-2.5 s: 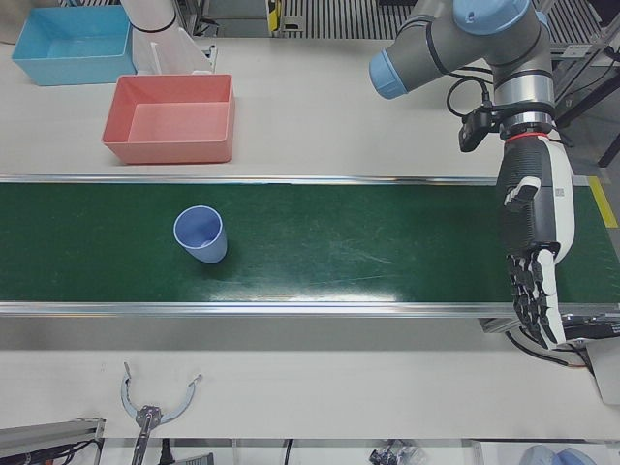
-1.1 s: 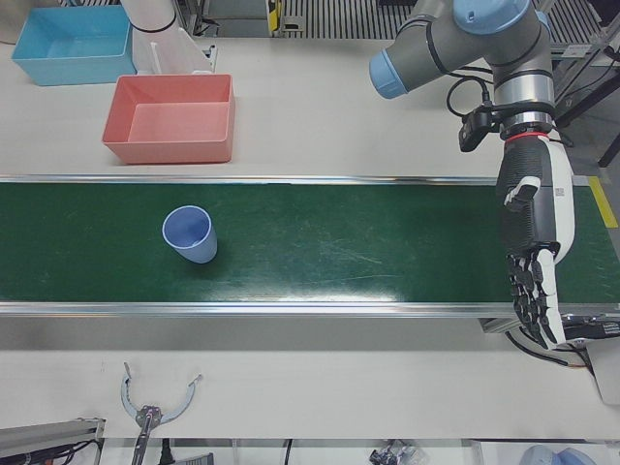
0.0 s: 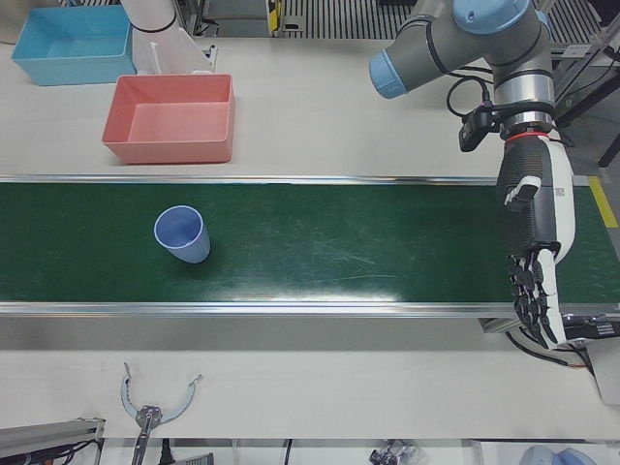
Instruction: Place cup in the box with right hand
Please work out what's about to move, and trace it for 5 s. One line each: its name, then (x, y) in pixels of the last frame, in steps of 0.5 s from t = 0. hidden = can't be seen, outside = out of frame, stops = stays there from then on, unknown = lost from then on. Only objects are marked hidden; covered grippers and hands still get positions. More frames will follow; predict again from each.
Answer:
blue plastic cup: (182, 233) (178, 233) (174, 233) (170, 233) (167, 233) (164, 233) (160, 233) (157, 233) (154, 233) (151, 233) (148, 233)

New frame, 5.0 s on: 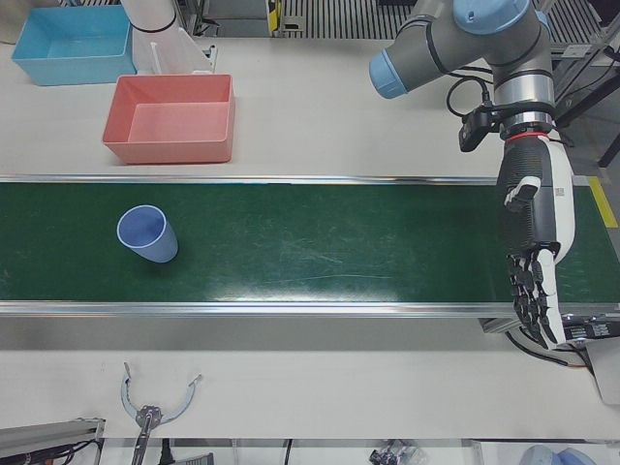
blue plastic cup: (147, 233) (144, 233) (141, 233) (137, 233) (134, 233) (130, 233) (127, 233) (123, 233) (120, 233) (116, 233) (113, 233)

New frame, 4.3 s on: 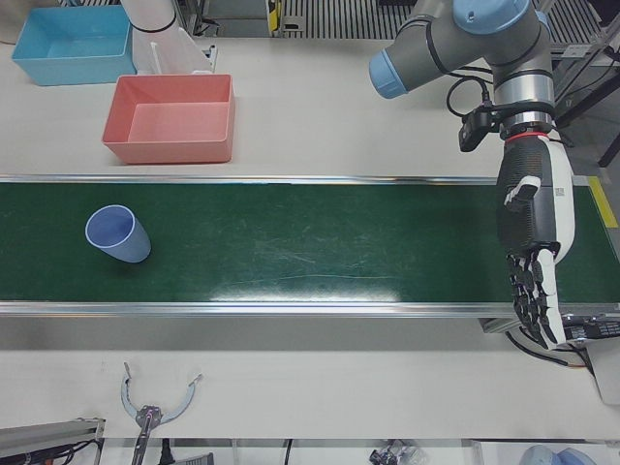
blue plastic cup: (117, 233) (114, 233) (111, 233) (107, 233) (103, 233) (100, 233) (96, 233) (92, 233) (89, 233) (85, 233) (82, 233)

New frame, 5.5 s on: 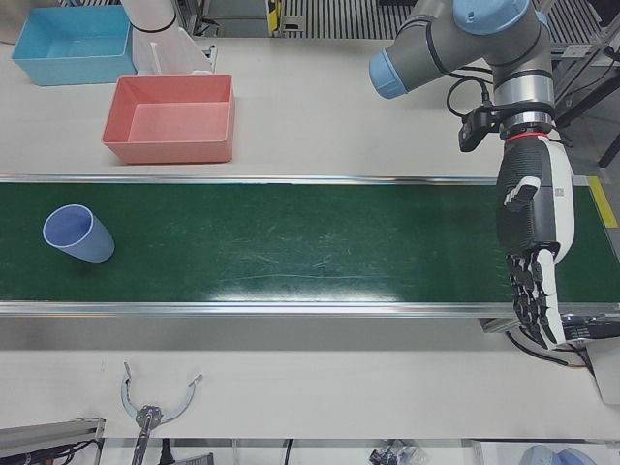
blue plastic cup: (78, 233) (75, 233) (71, 233) (67, 233) (64, 233) (60, 233) (57, 233) (53, 233) (50, 233) (46, 233) (42, 233)

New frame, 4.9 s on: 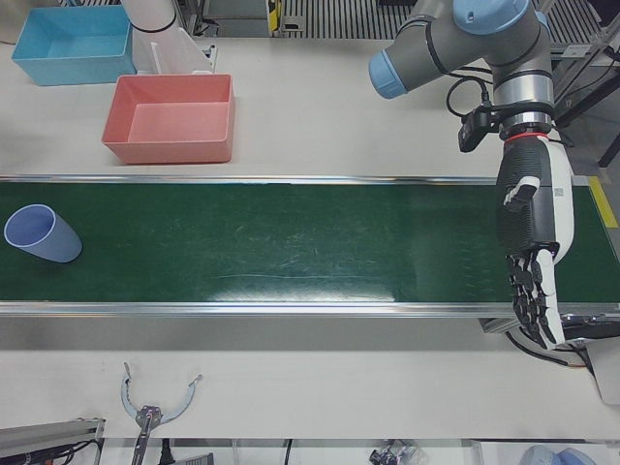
blue plastic cup: (43, 233) (39, 233) (35, 233) (32, 233) (28, 233) (25, 233) (22, 233) (19, 233) (16, 233) stops

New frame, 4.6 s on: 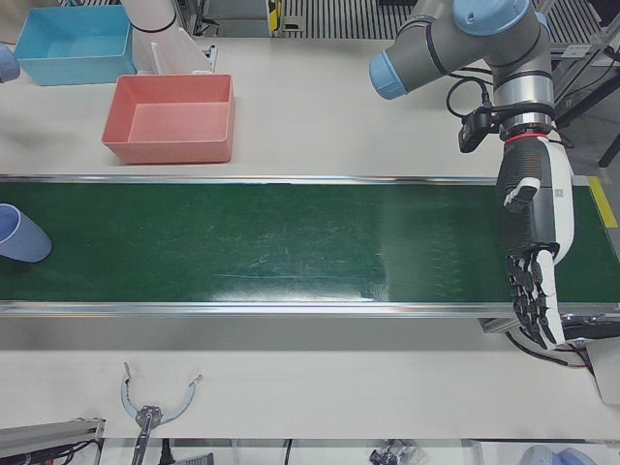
blue plastic cup: (14, 233) (12, 234) (10, 234) (8, 234) (7, 235) (6, 235) (5, 236) stops

